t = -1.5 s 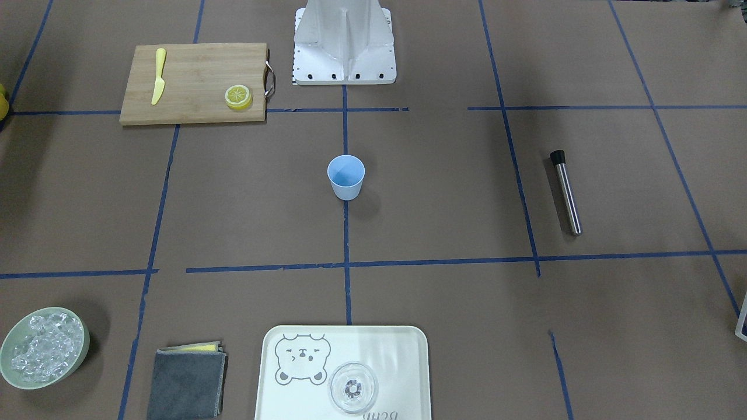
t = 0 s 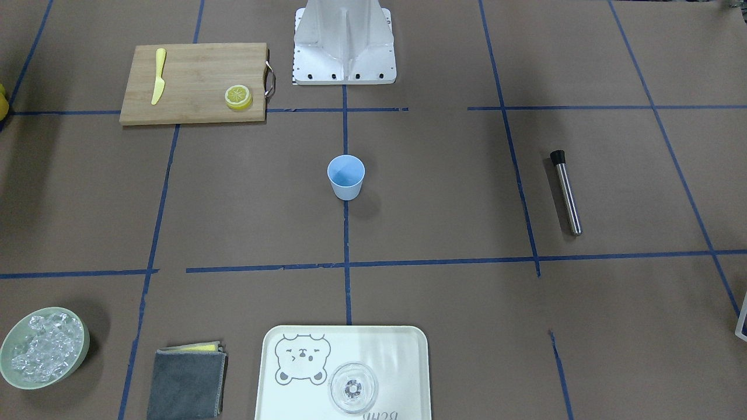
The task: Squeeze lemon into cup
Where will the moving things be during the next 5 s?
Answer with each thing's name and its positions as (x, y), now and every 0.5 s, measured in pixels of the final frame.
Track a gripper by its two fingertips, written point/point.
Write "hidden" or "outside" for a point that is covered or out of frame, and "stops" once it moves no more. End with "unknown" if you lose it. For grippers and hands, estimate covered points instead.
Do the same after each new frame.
robot's right gripper: outside outside outside (1, 129)/outside (120, 114)/(70, 125) (208, 88)/(164, 94) (239, 77)/(198, 83) (254, 86)/(215, 91) (254, 92)/(215, 97) stops

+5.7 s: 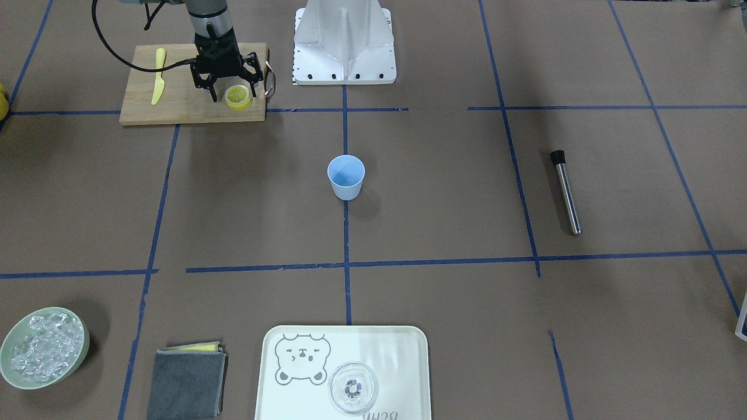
lemon slice: (238, 96) (238, 96) (238, 96) (238, 94) (237, 89) (237, 85) (278, 93) (314, 121) (341, 159) (347, 173) (345, 177)
robot's right gripper: (254, 97)/(216, 101) (256, 99)/(220, 103) (253, 102)/(224, 105) (249, 103)/(224, 105) (249, 98)/(224, 100) (256, 89)/(229, 91) (295, 93)/(265, 94) (340, 139)/(309, 138) (366, 182)/(335, 180) (350, 187)/(337, 186) (352, 182)/(337, 181)

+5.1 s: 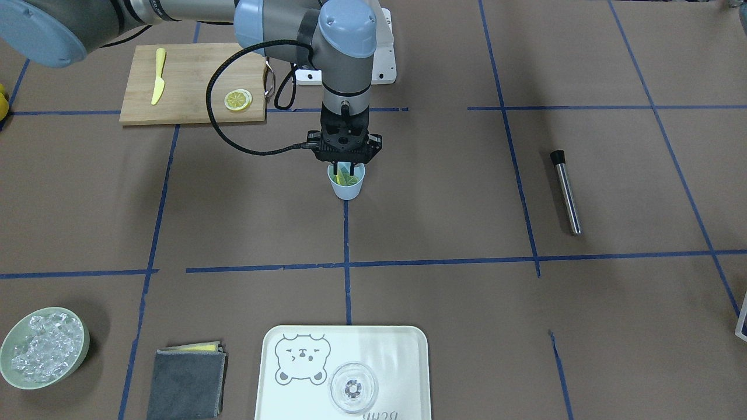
steel muddler with black tip: (566, 192) (566, 192) (566, 192) (566, 192) (566, 192) (566, 192) (566, 192) (565, 192) (563, 192) (551, 192) (525, 194)
robot's left gripper: outside outside outside/(710, 166) (720, 188)/(673, 176) (670, 196)/(628, 190) (626, 205)/(592, 203) (600, 210)/(569, 210) (587, 213)/(560, 213) (576, 212)/(558, 212) (564, 210)/(552, 209) (528, 226)/(514, 220)
robot's right gripper: (355, 181)/(337, 179) (333, 187)/(282, 191) (162, 209)/(103, 228) outside outside outside outside outside outside stops

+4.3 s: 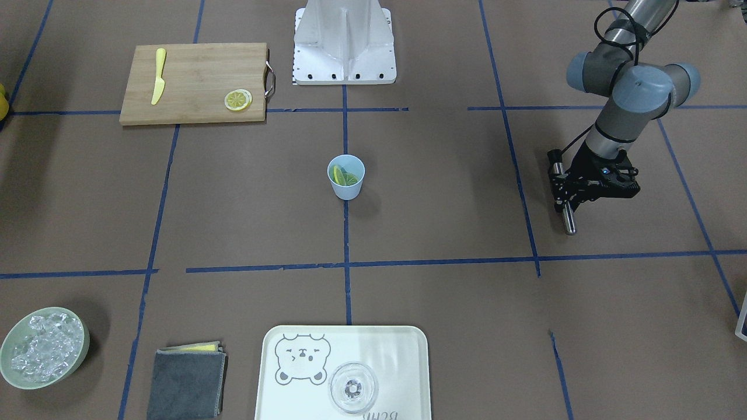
steel muddler with black tip: (563, 191) (536, 193) (510, 195) (463, 166) (397, 106) (365, 98) (359, 127) (352, 145) (347, 149) (346, 154) (340, 151)
robot's left gripper: (573, 211)/(557, 210) (549, 219)/(536, 215) (499, 216)/(485, 208) (445, 149)/(433, 136) (374, 91)/(366, 75) (352, 109)/(343, 95) (349, 137)/(340, 125) (346, 146)/(337, 135) (339, 151)/(330, 140) stops

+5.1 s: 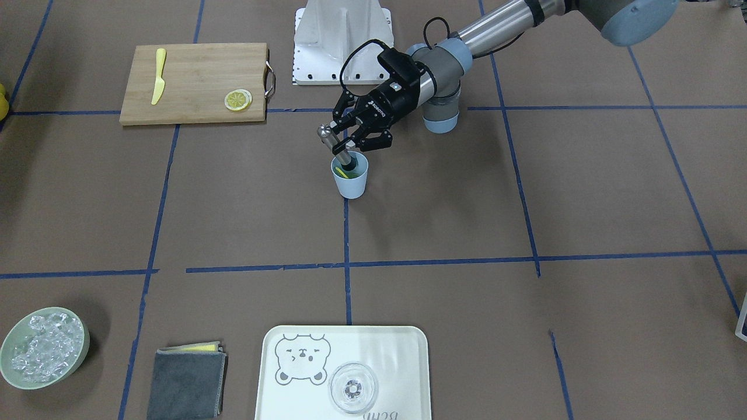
steel muddler with black tip: (338, 149) (342, 145) (345, 141) (373, 142) (481, 160) (554, 176) (551, 187) (547, 198) stops
robot's left gripper: (333, 151)/(324, 141) (323, 128)/(314, 117) (307, 116)/(297, 104) (369, 158)/(357, 145) (513, 184)/(497, 179) (579, 200)/(563, 200) (567, 221)/(554, 222) (557, 219)/(544, 220) (556, 220)/(542, 221) (568, 215)/(529, 215) (588, 193)/(544, 189)

